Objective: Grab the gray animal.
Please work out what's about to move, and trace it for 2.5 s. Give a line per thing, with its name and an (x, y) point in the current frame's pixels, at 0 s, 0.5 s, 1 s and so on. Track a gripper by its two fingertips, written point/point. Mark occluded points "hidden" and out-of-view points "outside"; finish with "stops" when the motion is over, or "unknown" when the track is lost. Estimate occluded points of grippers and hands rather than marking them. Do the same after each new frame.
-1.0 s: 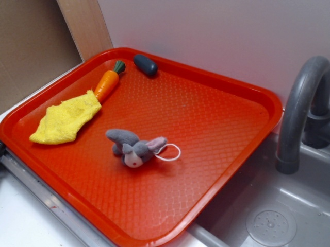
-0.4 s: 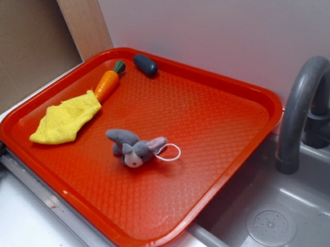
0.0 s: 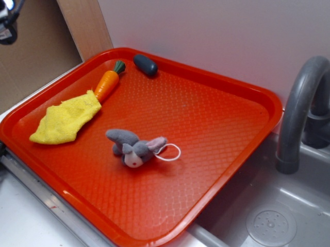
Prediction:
gray plush animal: (134, 147) (134, 147) (134, 147) (128, 150) (118, 136) (95, 102)
black robot gripper: (0, 72)/(1, 39) (29, 75)/(59, 44) (78, 112)/(117, 93) (100, 155)/(132, 137) (110, 152)/(129, 139) (87, 121)/(104, 107)

